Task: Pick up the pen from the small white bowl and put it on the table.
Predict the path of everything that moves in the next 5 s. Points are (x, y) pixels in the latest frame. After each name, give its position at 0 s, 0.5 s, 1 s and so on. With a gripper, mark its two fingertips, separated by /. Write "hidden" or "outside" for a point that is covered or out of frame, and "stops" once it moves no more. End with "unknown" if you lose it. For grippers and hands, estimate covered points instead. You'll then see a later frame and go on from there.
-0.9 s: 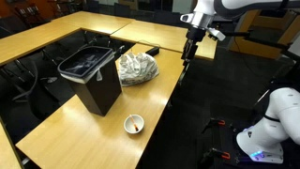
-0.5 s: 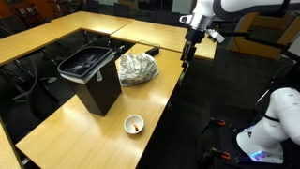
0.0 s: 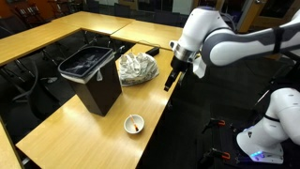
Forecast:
orange and white pen: (134, 123) (134, 123) (134, 123) hidden hidden hidden hidden hidden hidden (148, 107) (149, 113)
gripper: (171, 80)/(166, 89) (163, 105)/(153, 113) (152, 116)/(141, 123) (142, 119)/(133, 125) (135, 121)/(129, 125) (131, 121)/(130, 122) (135, 121)/(131, 124) (132, 121)/(131, 122) (132, 112)/(131, 113) (148, 108)/(147, 109) (151, 115)/(149, 116)

